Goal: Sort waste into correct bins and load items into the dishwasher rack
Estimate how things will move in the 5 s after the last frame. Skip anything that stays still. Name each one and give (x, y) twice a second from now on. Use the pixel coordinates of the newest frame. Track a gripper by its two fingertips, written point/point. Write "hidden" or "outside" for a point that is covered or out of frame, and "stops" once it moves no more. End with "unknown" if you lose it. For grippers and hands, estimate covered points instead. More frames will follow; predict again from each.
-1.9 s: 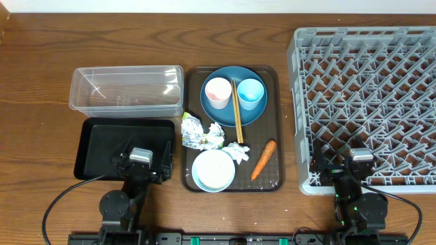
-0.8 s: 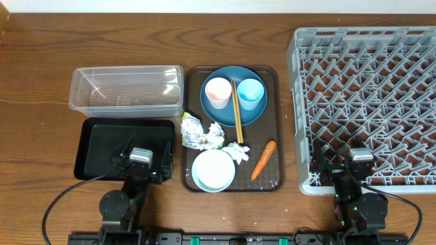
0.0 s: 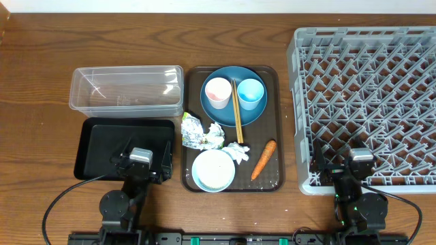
robot's left gripper: (135, 135)/(169, 143) (135, 135)/(169, 143) (135, 135)/(169, 143) (135, 135)/(169, 143) (135, 135)/(169, 143) (135, 135)/(169, 143) (135, 135)/(169, 143) (135, 135)/(169, 143) (144, 134)/(177, 145) (153, 118)/(186, 129) (191, 112)/(203, 113)

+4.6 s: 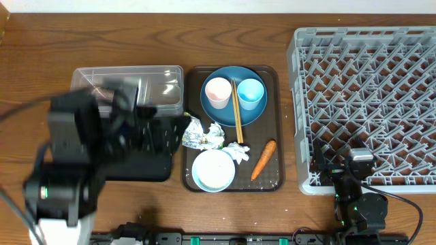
crumpled white tissue: (236, 152) (236, 152) (236, 152) (236, 152) (232, 152) (226, 134) (187, 98) (153, 94) (150, 97) hidden (151, 98)
robot's left gripper: (159, 106)/(191, 116) (200, 123)/(212, 123) (216, 141)/(236, 142) (218, 143)/(238, 144) (227, 145)/(228, 145) (226, 120)/(227, 120) (182, 88)/(182, 88) (142, 78)/(143, 78) (132, 87)/(154, 76) (162, 121)/(188, 110) (189, 151)/(218, 149)

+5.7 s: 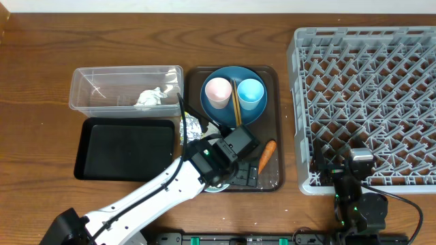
crumpled white napkin: (212, 136) hidden (212, 136) hidden hidden hidden hidden hidden hidden hidden (128, 103)
robot's left gripper: (223, 170)/(255, 175) (203, 149)/(228, 148) (196, 145)/(218, 144) (200, 141)/(221, 140) (205, 142)/(212, 142) (215, 134)/(216, 134) (190, 110)/(191, 109) (123, 83)/(124, 83) (134, 86)/(137, 85) (129, 89)/(151, 79) (181, 126)/(204, 121)

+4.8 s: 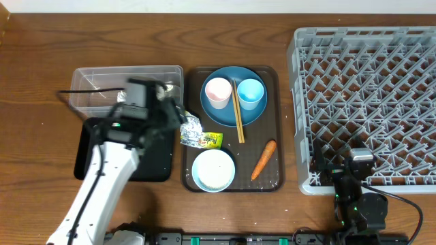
silver and yellow foil wrapper: (198, 133) (198, 133) (197, 133) (197, 132) (199, 134) (199, 134) (199, 134) (199, 134) (195, 135) (181, 124) (161, 94)
robot's left gripper: (164, 117)/(186, 109) (184, 131)/(208, 127) (186, 134)/(208, 131) (197, 135)/(197, 135) (198, 120)/(199, 120) (188, 123)/(207, 121) (191, 127)/(209, 124) (191, 131)/(207, 129) (199, 132)/(199, 132) (196, 112)/(196, 112) (175, 102)/(176, 102)

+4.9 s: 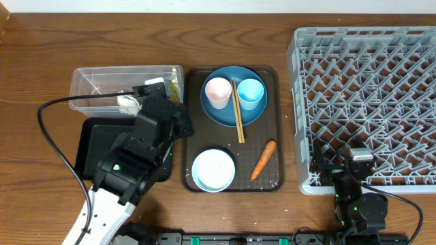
silver and yellow foil wrapper: (166, 93) (145, 97) (133, 96) (134, 91) stops
robot's left gripper: (179, 103)/(180, 103) (147, 91)/(148, 91) (129, 84)/(138, 79) (142, 92)/(168, 81) (192, 146)/(212, 140) (220, 167)/(240, 166) (226, 172)/(243, 171) (228, 173)/(241, 173) (230, 174)/(241, 174) (231, 171)/(240, 172) (232, 173)/(237, 173)

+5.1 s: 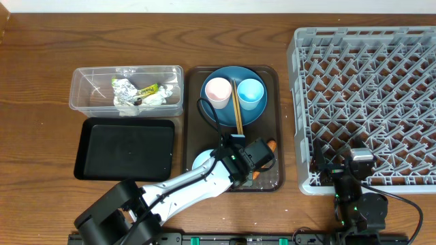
light blue bowl: (213, 171) (211, 168) (205, 163) (172, 150) (141, 143) (132, 147) (120, 152) (120, 143) (126, 135) (129, 138) (132, 140)
white rice: hidden hidden hidden hidden hidden (131, 150) (116, 158) (116, 158) (123, 162) stops
robot's left gripper: (232, 173)/(237, 173) (235, 172)/(236, 172) (228, 167)/(229, 167) (194, 148)/(194, 148) (166, 136)/(167, 136) (147, 134)/(148, 133) (125, 138)/(126, 138) (117, 132)/(117, 132) (116, 127)/(116, 127) (119, 129)/(118, 129) (121, 131)/(121, 131)

